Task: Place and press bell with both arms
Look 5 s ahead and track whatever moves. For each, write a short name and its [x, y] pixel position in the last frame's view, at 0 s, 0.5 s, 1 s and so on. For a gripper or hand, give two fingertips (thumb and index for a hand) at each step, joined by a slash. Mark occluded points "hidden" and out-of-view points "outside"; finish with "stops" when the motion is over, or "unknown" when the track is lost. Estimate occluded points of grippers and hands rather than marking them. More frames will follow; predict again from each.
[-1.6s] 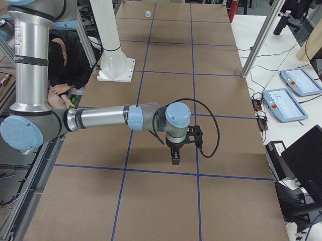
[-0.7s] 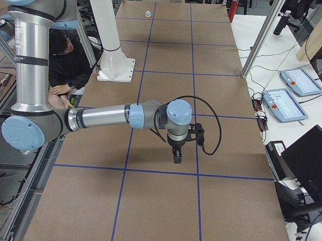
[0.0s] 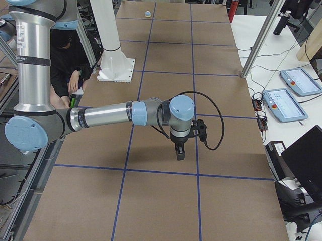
hand on the left: [69, 104]/[67, 107] [68, 104]/[67, 108] [67, 104]/[66, 108] [66, 104]/[65, 108] outside outside [29, 191]/[24, 196] outside outside outside outside
robot's left gripper: outside outside/[168, 5] [151, 0]/[159, 5] [147, 3]/[155, 5] [146, 6]/[154, 7] [144, 10]/[153, 10] [143, 12]/[152, 12] stops
robot's right gripper: [176, 140]/[179, 157] [176, 139]/[179, 157] [175, 140]/[178, 157] [176, 137]/[179, 155] [177, 135]/[180, 153] [178, 134]/[181, 151] stops

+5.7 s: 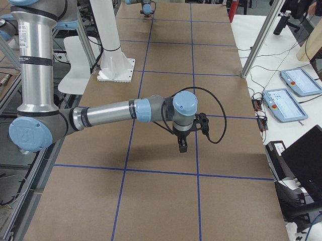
small blue bell: [147, 14] [153, 11] [159, 9] [170, 12] [182, 15] [187, 30] [188, 46] [188, 56] [188, 66] [188, 72] [188, 72]
robot's left gripper: [143, 12]/[149, 13] [142, 6]/[148, 7] [148, 6]/[154, 9] [162, 9]/[168, 12] [178, 12]/[182, 17] [187, 26]/[187, 32] [187, 48]/[186, 53] [187, 68]/[184, 72] [188, 71]/[185, 76] stops

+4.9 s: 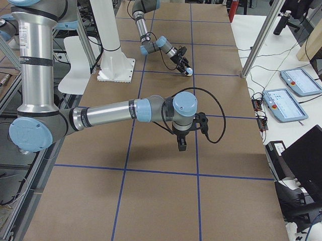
robot's left gripper: [189, 70]/[187, 75] [189, 69]/[186, 75] [194, 64]/[191, 71] [205, 51]/[203, 58] [207, 35]/[205, 42] [200, 26]/[197, 33] [197, 22]/[194, 28] stops
robot's right gripper: [178, 130]/[181, 147] [178, 130]/[181, 147] [183, 125]/[185, 142] [196, 101]/[199, 115] [198, 76]/[199, 87] [192, 68]/[191, 71] [190, 66]/[190, 66] [190, 66]/[190, 66] [189, 69]/[189, 69] [188, 70]/[188, 70] [187, 72]/[187, 72]

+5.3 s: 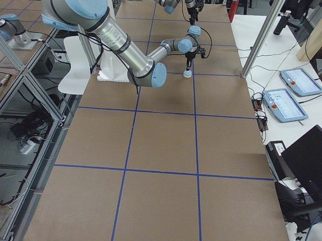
robot's left gripper: [196, 22]/[193, 28] [195, 21]/[192, 27] [193, 15]/[190, 21] [190, 1]/[187, 6] outside outside stops
robot's right gripper: [187, 71]/[187, 71] [190, 65]/[190, 66] [192, 73]/[193, 80] [194, 87]/[196, 97] [191, 107]/[195, 119] [181, 135]/[184, 151] [177, 150]/[180, 168] [173, 152]/[175, 171] [169, 156]/[171, 175] stops

